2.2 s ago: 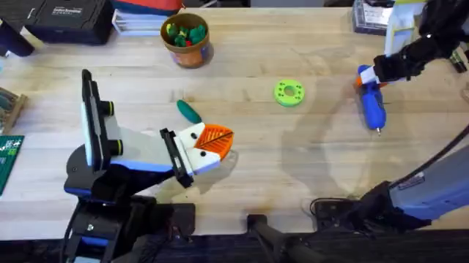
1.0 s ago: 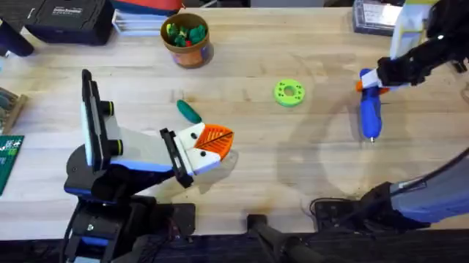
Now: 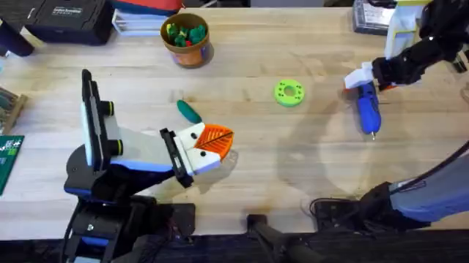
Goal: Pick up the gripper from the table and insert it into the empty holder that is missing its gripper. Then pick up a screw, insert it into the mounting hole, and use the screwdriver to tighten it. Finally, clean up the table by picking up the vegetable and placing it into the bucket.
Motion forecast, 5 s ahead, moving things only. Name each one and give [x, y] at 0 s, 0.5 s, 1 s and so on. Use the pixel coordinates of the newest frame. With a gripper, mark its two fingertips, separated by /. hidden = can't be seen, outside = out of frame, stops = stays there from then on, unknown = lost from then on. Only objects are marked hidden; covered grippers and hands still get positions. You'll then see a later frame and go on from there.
blue electric screwdriver: [367, 104] [363, 102] [377, 87] [403, 61] [420, 45] [416, 49] [404, 66] [379, 112] [368, 125] stops
right gripper: [343, 91]/[380, 90] [353, 89]/[372, 92] [367, 72]/[385, 76] [394, 44]/[412, 49] [416, 17]/[434, 24] [411, 29]/[429, 30] [396, 54]/[415, 51] [371, 96]/[389, 99] [357, 109]/[376, 112] [346, 113]/[372, 114] [344, 113]/[372, 113]

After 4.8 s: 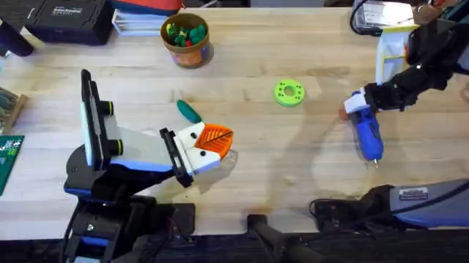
blue electric screwdriver: [366, 126] [365, 126] [382, 100] [407, 60] [374, 25] [265, 17] [210, 37] [198, 52] [194, 59] stops
right gripper: [341, 115]/[374, 113] [350, 111]/[369, 113] [370, 83]/[389, 86] [406, 37]/[424, 35] [377, 5]/[396, 3] [257, 0]/[276, 0] [191, 33]/[211, 12] [177, 50]/[196, 25] [174, 58]/[192, 33] stops

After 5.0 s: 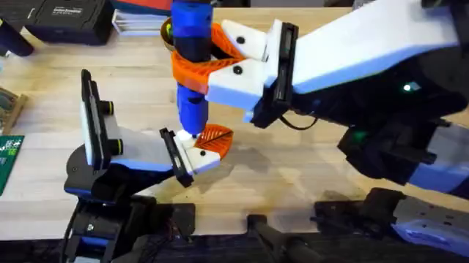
blue electric screwdriver: [193, 62] [192, 63] [193, 56] [191, 57] [189, 58] [187, 61] [184, 64] [183, 55] [182, 44] [246, 27] [293, 45]
right gripper: [172, 59]/[190, 36] [171, 61]/[189, 36] [172, 55]/[190, 30] [169, 54]/[187, 28] [167, 55]/[186, 28] [165, 58]/[183, 31] [162, 61]/[179, 34] [160, 53]/[178, 24] [158, 41]/[177, 12] [227, 18]/[243, 4] [278, 44]/[287, 28]

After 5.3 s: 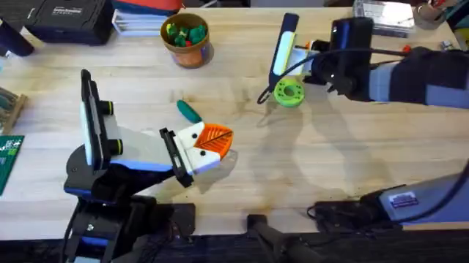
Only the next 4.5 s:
green toy cucumber: [189, 112] [189, 112] [189, 112] [189, 112] [189, 112] [189, 112] [188, 112] [187, 87] [186, 55] [185, 36]
left gripper: [232, 130]/[233, 133] [232, 130]/[233, 133] [224, 118]/[240, 148] [203, 107]/[232, 129] [189, 87]/[197, 115] [190, 92]/[188, 113] [195, 104]/[185, 114] [195, 80]/[183, 89] [193, 47]/[181, 58] [192, 28]/[180, 39]
right gripper: [306, 67]/[311, 48] [292, 80]/[315, 37] [301, 53]/[341, 11] [282, 54]/[329, 7] [276, 58]/[319, 16] [275, 61]/[317, 19] stops

